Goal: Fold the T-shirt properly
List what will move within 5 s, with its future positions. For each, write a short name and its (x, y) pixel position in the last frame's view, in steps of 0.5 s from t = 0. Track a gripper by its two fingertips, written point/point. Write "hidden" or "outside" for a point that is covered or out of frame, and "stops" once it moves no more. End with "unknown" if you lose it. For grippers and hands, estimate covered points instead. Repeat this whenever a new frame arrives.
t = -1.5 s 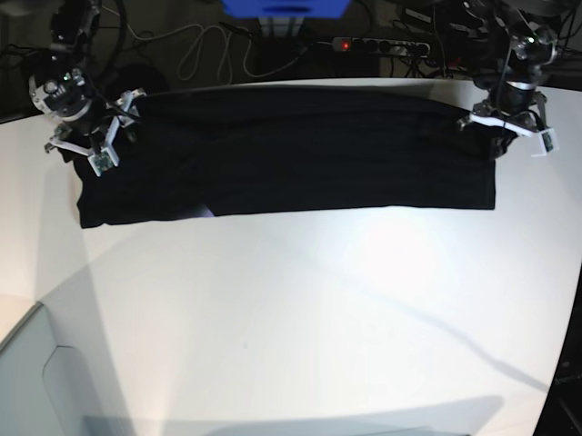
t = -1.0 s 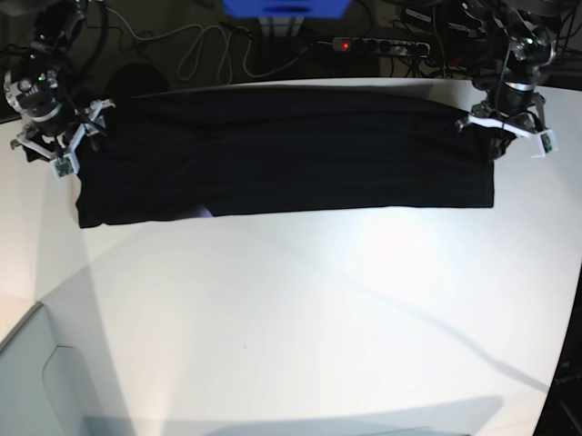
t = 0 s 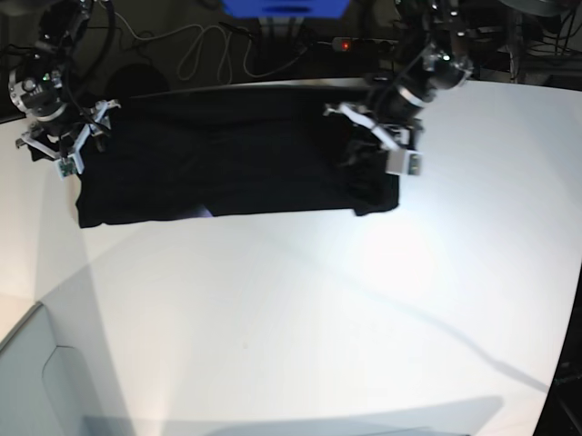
black T-shirt with sun print: (236, 154) (228, 154) (220, 154) (213, 154) stops
robot's left gripper: (353, 165)/(350, 165) (273, 157)/(270, 156) (257, 176)/(254, 174) (244, 174)/(241, 172) (227, 173)/(210, 161) (262, 184)/(243, 173) (373, 211)/(353, 209) (477, 189)/(462, 194) (480, 185)/(465, 191) (481, 185)/(465, 191) (477, 177)/(461, 183)
robot's right gripper: (93, 157)/(61, 165) (93, 156)/(61, 165) (93, 156)/(61, 164) (93, 155)/(60, 164) (93, 155)/(60, 164) (92, 157)/(60, 166) (129, 176)/(93, 191) (192, 137)/(159, 155) (212, 118)/(182, 137) (197, 129)/(195, 131) (204, 117)/(202, 119)

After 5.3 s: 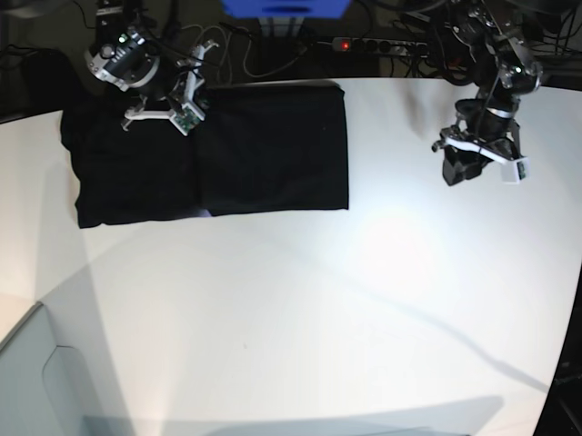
black T-shirt with sun print: (212, 154) (212, 154) (214, 157) (216, 160) (214, 161) (225, 161) (240, 161) (259, 160) (275, 157) (279, 155) (280, 156)
robot's left gripper: (477, 177)/(462, 183) (477, 175)/(462, 181) (494, 168)/(479, 175) (501, 161)/(487, 168) (499, 160)/(485, 167) (479, 151)/(465, 158) (403, 153)/(403, 153) (375, 158)/(375, 158) (362, 164)/(362, 164) (365, 158)/(365, 158) (403, 150)/(403, 150)
robot's right gripper: (201, 117)/(191, 124) (182, 125)/(144, 147) (96, 173)/(58, 175) (98, 185)/(65, 183) (88, 186)/(85, 186) (105, 191)/(102, 192) (156, 197)/(152, 199) (224, 188)/(220, 190) (292, 174)/(289, 178) (321, 152)/(318, 156) (311, 155)/(307, 161)

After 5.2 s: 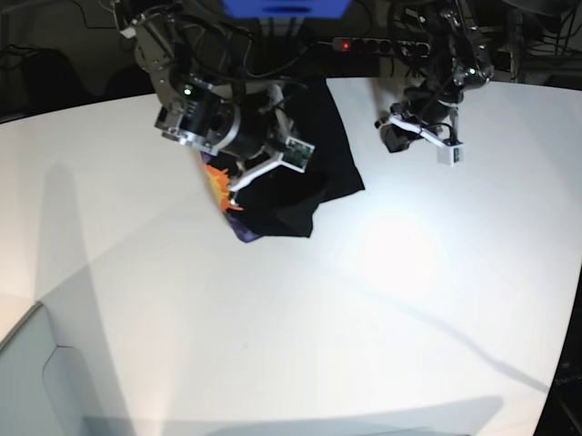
robot's left gripper: (404, 149)/(404, 149) (404, 145)/(404, 145) (444, 145)/(444, 145) (509, 116)/(509, 116) (512, 116)/(512, 116) (519, 109)/(519, 109) (530, 97)/(530, 97) (530, 94)/(530, 94) (531, 94)/(531, 94) (530, 96)/(530, 96) (532, 110)/(532, 110)
robot's right gripper: (303, 171)/(300, 175) (310, 158)/(307, 162) (323, 151)/(305, 183) (259, 186)/(246, 200) (307, 124)/(307, 126) (311, 165)/(311, 167) (316, 196)/(315, 198) (331, 209)/(330, 210) (334, 199)/(333, 200) (332, 203)/(331, 205) (283, 151)/(282, 152)

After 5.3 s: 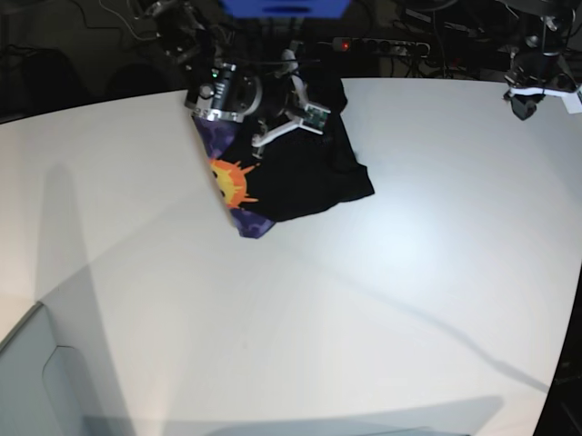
robot's left gripper: (532, 111)/(532, 111) (530, 109)/(530, 109) (529, 104)/(523, 111) (526, 102)/(520, 109) (527, 108)/(521, 115) (527, 110)/(520, 118) (524, 105)/(518, 112) (491, 127)/(478, 137) (383, 145)/(360, 153) (363, 136)/(341, 145) (366, 133)/(343, 140)
robot's right gripper: (315, 121)/(315, 123) (325, 141)/(324, 143) (242, 190)/(241, 191) (230, 182)/(229, 183) (227, 157)/(226, 158) (230, 184)/(228, 185) (246, 226)/(245, 227) (227, 236)/(226, 237) (199, 216)/(197, 217) (194, 204)/(193, 205) (194, 198)/(193, 199)

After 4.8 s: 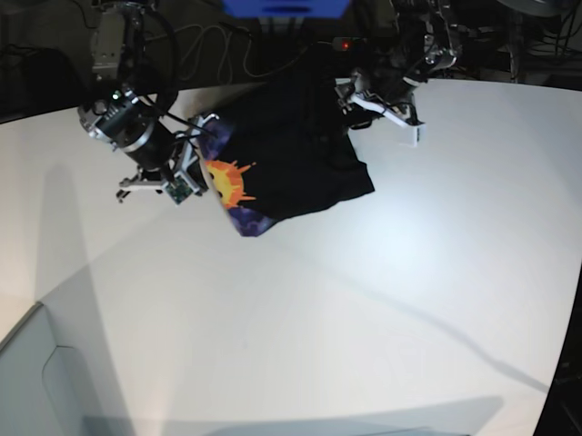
black T-shirt with sun print: (283, 152) (283, 152) (276, 154) (260, 160) (241, 170) (238, 185) (235, 187) (241, 178) stops
robot's left gripper: (364, 127)/(341, 135) (362, 131)/(345, 137) (354, 137)/(351, 138) (331, 171)/(328, 170) (286, 224)/(284, 221) (241, 233)/(242, 229) (236, 245)/(241, 227) (241, 270)/(245, 245) (259, 282)/(260, 255) (250, 262)/(245, 235) (382, 322)/(361, 302)
robot's right gripper: (195, 202)/(193, 203) (194, 198)/(193, 198) (146, 211)/(144, 212) (66, 203)/(64, 203) (2, 161)/(1, 160) (4, 123)/(3, 122) (10, 119)/(8, 119) (10, 119)/(9, 118) (24, 118)/(23, 118) (45, 130)/(44, 130) (77, 152)/(76, 153)

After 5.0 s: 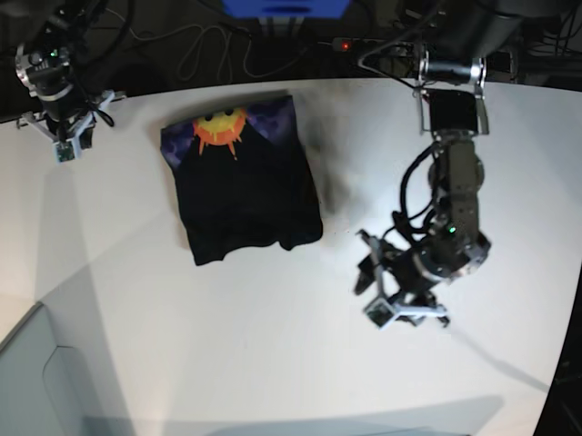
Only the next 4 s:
robot's left gripper: (382, 322)/(361, 302) (555, 198)/(531, 194) (568, 139)/(548, 138) (558, 134)/(538, 134) (550, 113)/(529, 112) (493, 60)/(493, 60) (412, 15)/(412, 15) (408, 13)/(408, 13) (388, 25)/(388, 25)
robot's right gripper: (77, 152)/(76, 153) (121, 166)/(120, 166) (152, 156)/(151, 157) (151, 151)/(150, 152) (154, 141)/(152, 141) (106, 85)/(105, 85) (122, 18)/(120, 18) (164, 15)/(163, 15) (132, 27)/(130, 27)

